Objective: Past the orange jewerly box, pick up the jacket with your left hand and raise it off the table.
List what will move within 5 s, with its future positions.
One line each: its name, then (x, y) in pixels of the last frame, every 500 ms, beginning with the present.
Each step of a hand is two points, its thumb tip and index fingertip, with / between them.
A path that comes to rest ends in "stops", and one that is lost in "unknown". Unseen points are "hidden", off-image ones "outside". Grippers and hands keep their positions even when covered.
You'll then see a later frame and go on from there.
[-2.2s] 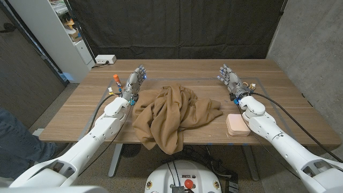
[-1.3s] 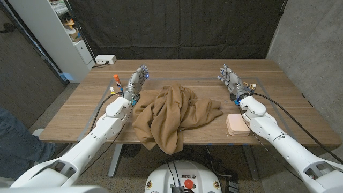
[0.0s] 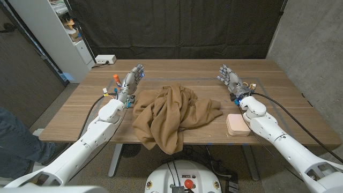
left hand: (142, 68)/(140, 64) (142, 66)/(140, 63) (142, 65)/(140, 61) (142, 63)/(140, 60) (143, 61)/(141, 58) (144, 59)/(142, 56) (145, 57)/(143, 54) (146, 57)/(145, 54) (147, 57)/(146, 54) (148, 59)/(147, 54) (150, 62)/(150, 55)
right hand: (226, 70)/(224, 65) (226, 70)/(224, 64) (226, 69)/(224, 63) (226, 68)/(224, 63) (226, 68)/(224, 62) (227, 67)/(225, 62) (228, 66)/(226, 61) (229, 66)/(228, 61) stops

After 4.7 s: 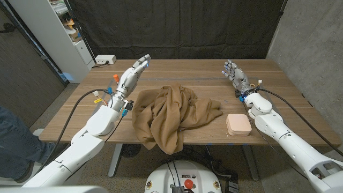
left hand: (148, 61)/(148, 55) (151, 63)/(152, 55) (153, 64)/(154, 55) (154, 65)/(155, 55) (156, 66)/(156, 55) (160, 68)/(159, 56) (163, 70)/(162, 57) (167, 73)/(165, 58) (168, 76)/(166, 58) (170, 79)/(167, 59) (171, 81)/(168, 61)

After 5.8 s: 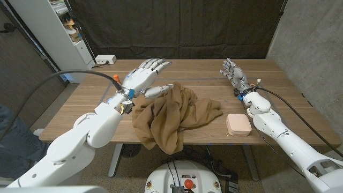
left hand: (173, 86)/(171, 63) (173, 88)/(172, 65) (173, 89)/(173, 66) (174, 91)/(174, 68) (174, 95)/(175, 73) (174, 99)/(176, 78) (175, 102)/(177, 82) (176, 105)/(178, 85) (177, 107)/(179, 88) (178, 109)/(179, 90) (178, 111)/(180, 93)

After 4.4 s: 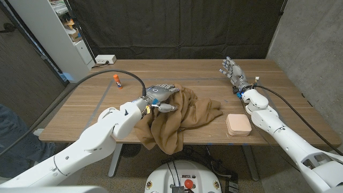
left hand: (177, 108)/(179, 90) (178, 110)/(180, 93) (178, 113)/(180, 95) (178, 116)/(180, 98) (179, 118)/(179, 101) (179, 120)/(179, 103) (181, 122)/(179, 106) (181, 122)/(179, 107) (181, 121)/(178, 108) (179, 121)/(178, 108) (178, 121)/(177, 109)

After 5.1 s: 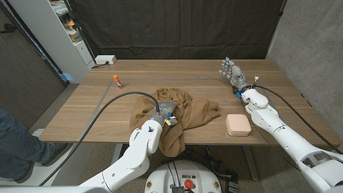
brown jacket: (170, 115) (167, 115) (166, 114) (165, 114) (166, 112) (166, 110) (167, 109) (167, 107) (167, 105) (167, 103) (166, 100)
left hand: (177, 121)/(176, 109) (174, 119)/(172, 107) (172, 116)/(170, 104) (170, 112)/(168, 99) (170, 104)/(169, 92) (170, 99)/(170, 87) (170, 95)/(171, 83) (170, 92)/(171, 79) (169, 88)/(171, 75) (169, 84)/(171, 71) (170, 78)/(172, 65)
right hand: (230, 62)/(227, 57) (229, 62)/(226, 57) (229, 61)/(227, 56) (230, 59)/(227, 54) (231, 58)/(229, 53) (232, 57)/(230, 53) (233, 56)/(230, 52) stops

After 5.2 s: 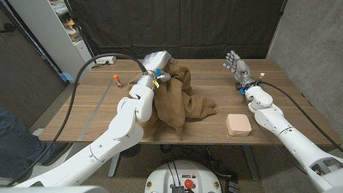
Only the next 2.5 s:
brown jacket: (166, 99) (165, 95) (164, 90) (163, 85) (162, 81) (161, 78)
left hand: (170, 77)/(172, 63) (170, 71)/(172, 57) (171, 65)/(172, 50) (171, 59)/(174, 43) (171, 54)/(173, 38) (170, 51)/(172, 34)

